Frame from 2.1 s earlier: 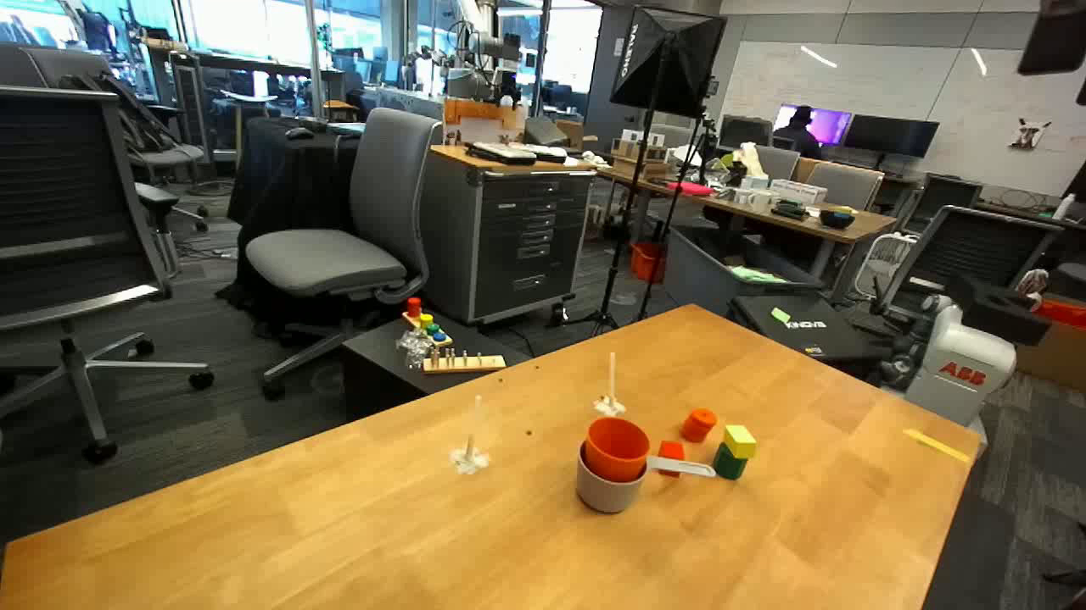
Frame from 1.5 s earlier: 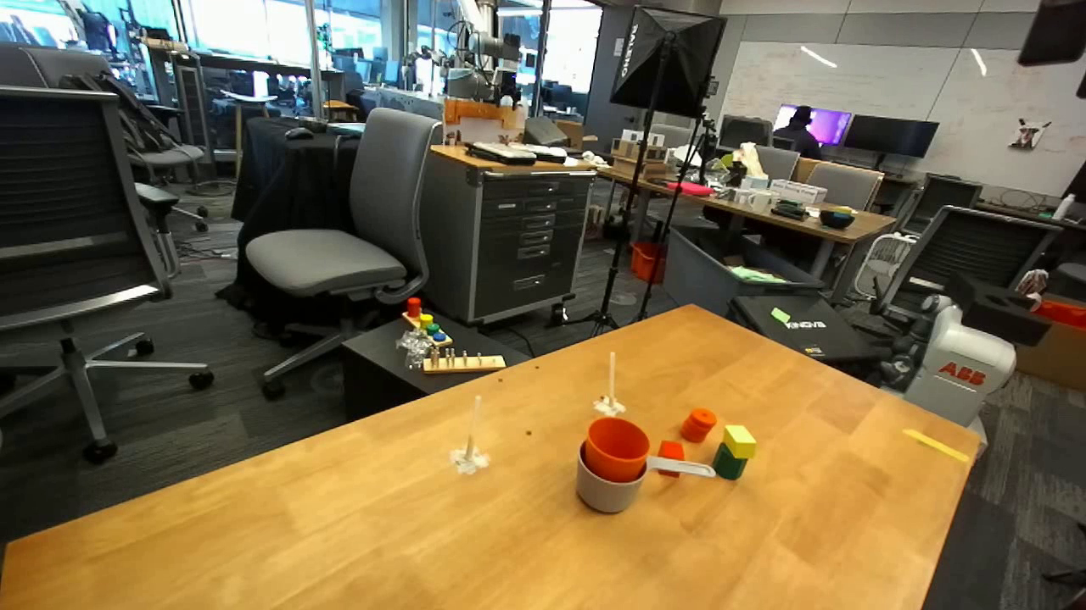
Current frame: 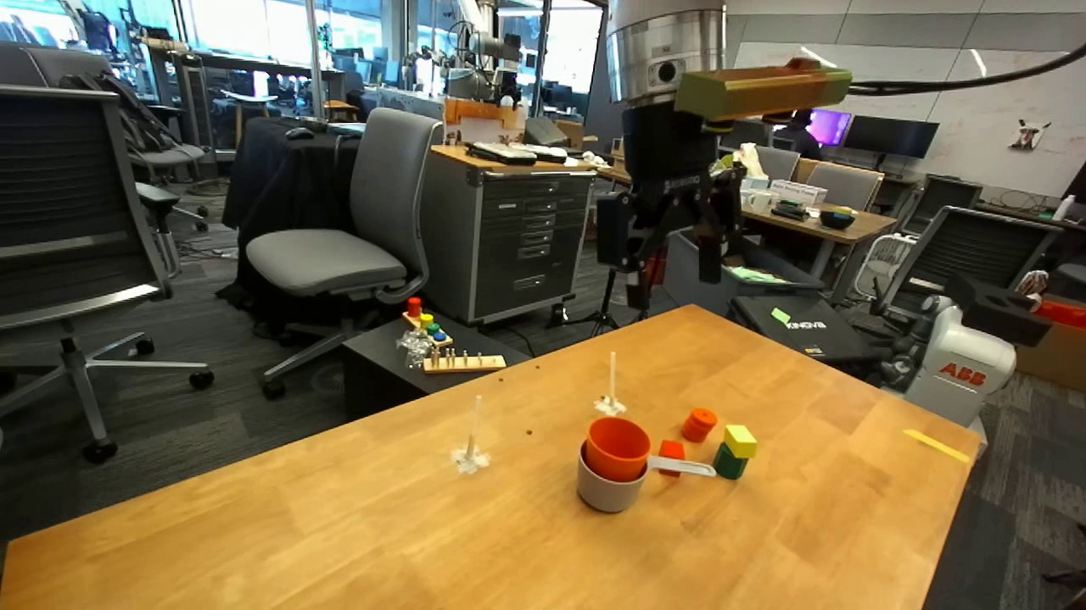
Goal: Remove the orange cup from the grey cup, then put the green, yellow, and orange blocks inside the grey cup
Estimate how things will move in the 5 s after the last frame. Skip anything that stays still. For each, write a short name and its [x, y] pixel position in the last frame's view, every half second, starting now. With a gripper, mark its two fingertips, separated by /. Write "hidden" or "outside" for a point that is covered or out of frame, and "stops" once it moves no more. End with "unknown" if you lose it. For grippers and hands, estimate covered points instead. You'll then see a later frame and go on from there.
orange cup: [616, 454] [616, 454] [616, 454] [616, 454] [616, 454] [618, 454] [626, 441] [604, 402] [600, 451] [596, 501] [592, 544]
gripper: [709, 280]/[643, 305] [706, 293]/[640, 318] [685, 382]/[625, 414] [654, 420]/[596, 456] [635, 431]/[577, 468] [629, 448]/[597, 470] [612, 455]/[608, 458] [588, 400]/[584, 403] [542, 450]/[537, 453] [556, 544]/[551, 549] [588, 530]/[564, 552]

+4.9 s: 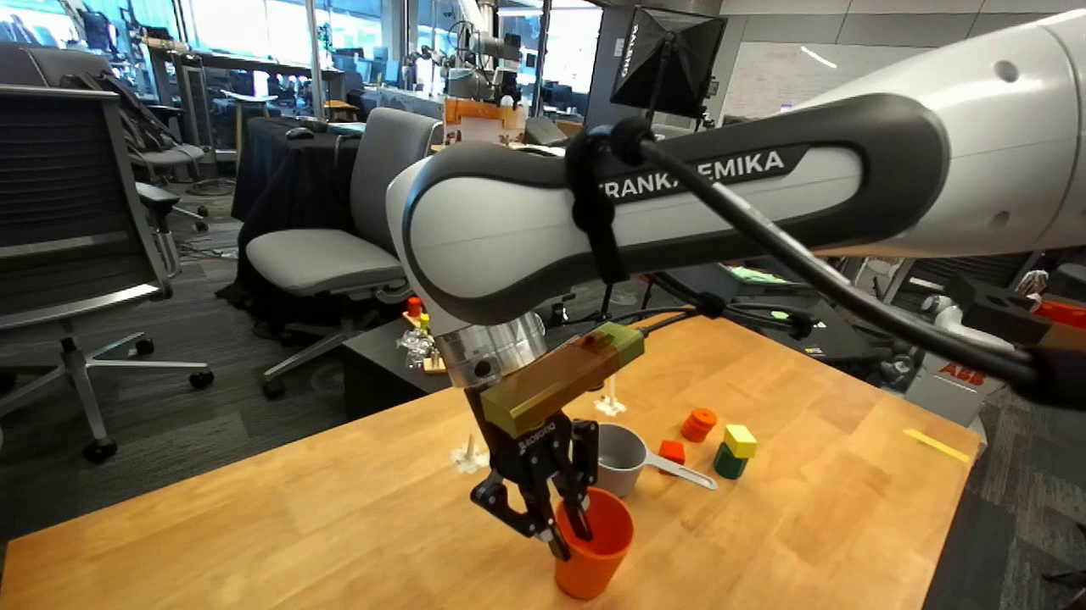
gripper: [585, 536]/[567, 552] [598, 464]/[541, 505] [620, 302]/[550, 325] [672, 290]/[607, 305] [692, 314]/[629, 329] [707, 355]/[648, 374] [740, 386]/[683, 403] [763, 422]/[705, 440] [790, 449]/[729, 466] [799, 460]/[762, 471] [804, 461]/[760, 473]

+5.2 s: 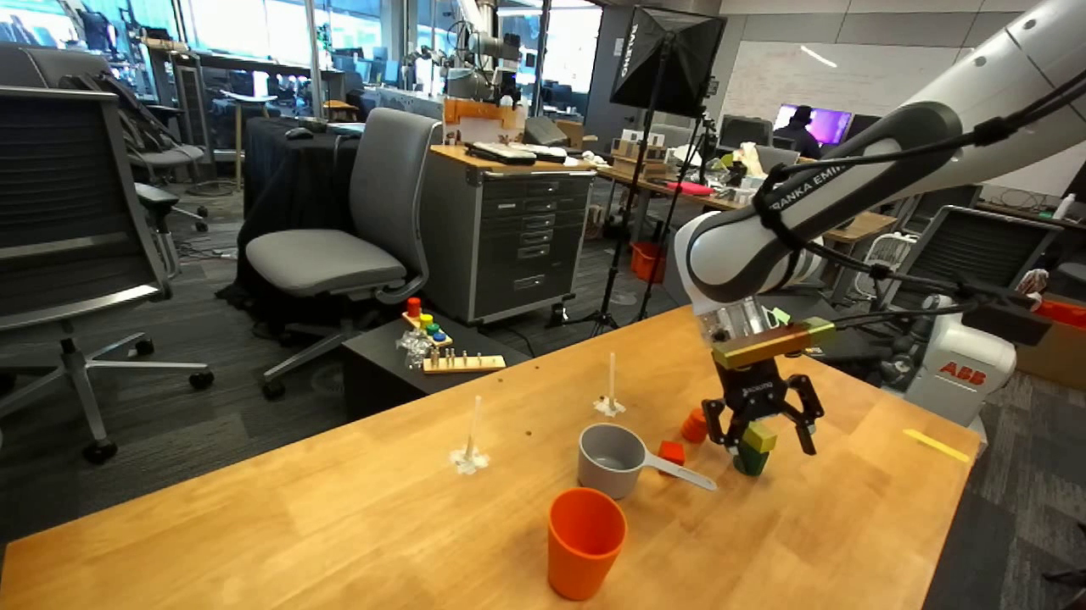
yellow cube block: [758, 437] [758, 437] [762, 437] [771, 435] [781, 432] stops
gripper: [809, 455]/[752, 472] [805, 439]/[746, 457] [807, 427]/[752, 443] [798, 437]/[776, 444] [793, 439]/[773, 445] [798, 434]/[746, 450] [791, 438]/[735, 456] [770, 447]/[729, 460] [759, 446]/[738, 452] [770, 437]/[722, 448] [770, 435]/[714, 447]

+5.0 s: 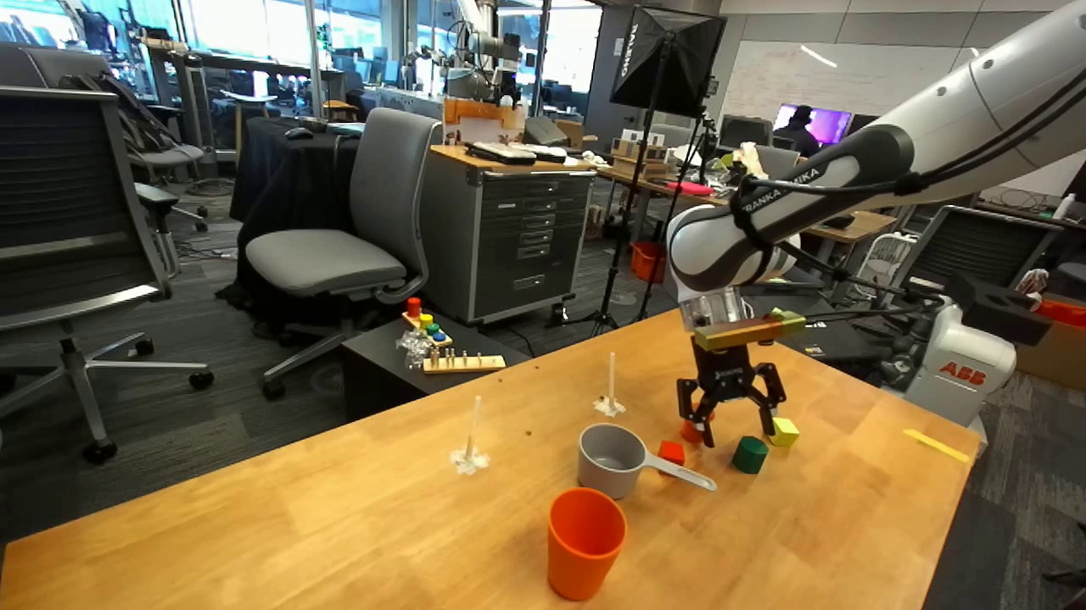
green cylinder block: [750, 454] [748, 454] [745, 454] [743, 454] [736, 446] [712, 408] [683, 403] [638, 411] [619, 449] [616, 461] [616, 461]
gripper: [770, 435]/[714, 447] [770, 438]/[714, 450] [773, 446]/[717, 457] [763, 456]/[728, 463] [753, 452]/[727, 456] [727, 412]/[700, 416] [698, 409]/[670, 414] [651, 416]/[623, 421] [644, 420]/[597, 429] [673, 383]/[614, 402] [690, 278]/[633, 298]

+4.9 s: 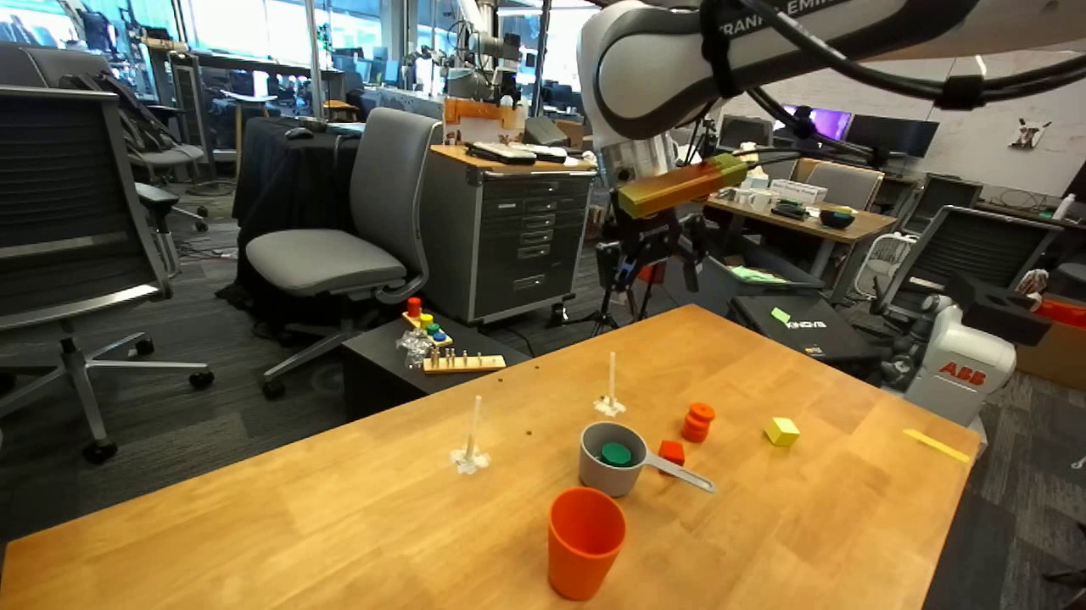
gripper: [692, 293]/[637, 315] [682, 270]/[626, 288] [655, 277]/[602, 291] [652, 299]/[596, 308] [681, 327]/[622, 332] [700, 367]/[640, 373] [699, 367]/[639, 373] [694, 386]/[634, 394] [692, 417]/[631, 426] [690, 434]/[628, 440] [690, 438]/[628, 441]

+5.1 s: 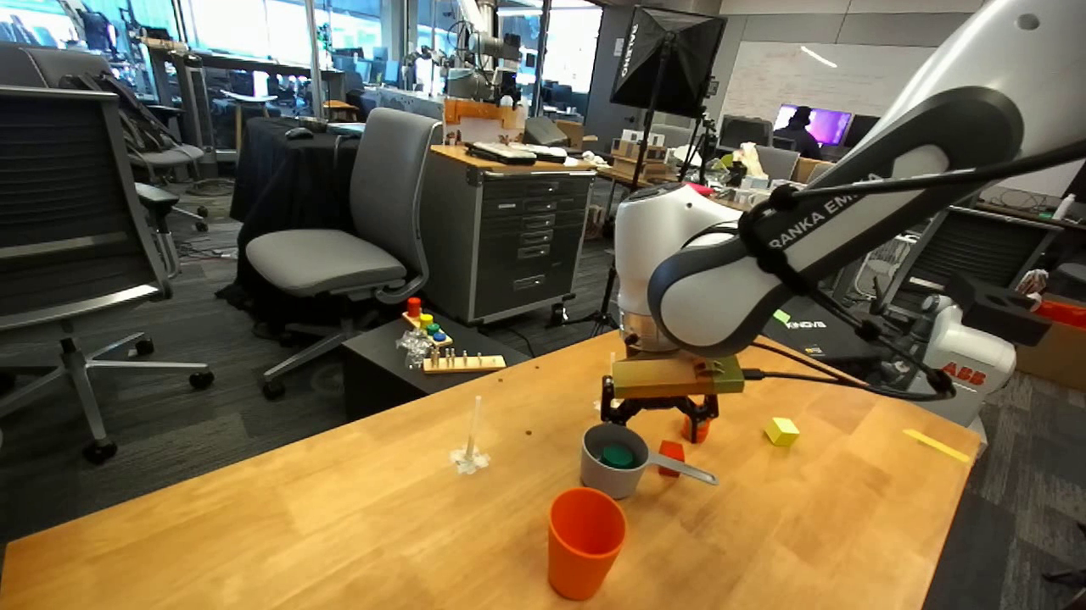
orange cube block: [670, 457] [670, 457] [670, 457] [670, 457] [670, 457] [670, 457] [669, 453] [664, 443] [643, 410] [627, 411] [623, 446]
gripper: [690, 439]/[628, 442] [694, 441]/[631, 443] [699, 433]/[636, 433] [707, 435]/[644, 435] [717, 445]/[653, 444] [706, 449]/[647, 447] [682, 456]/[660, 455] [674, 445]/[653, 443] [650, 403]/[628, 400] [635, 405]/[612, 402] [648, 420]/[605, 416]

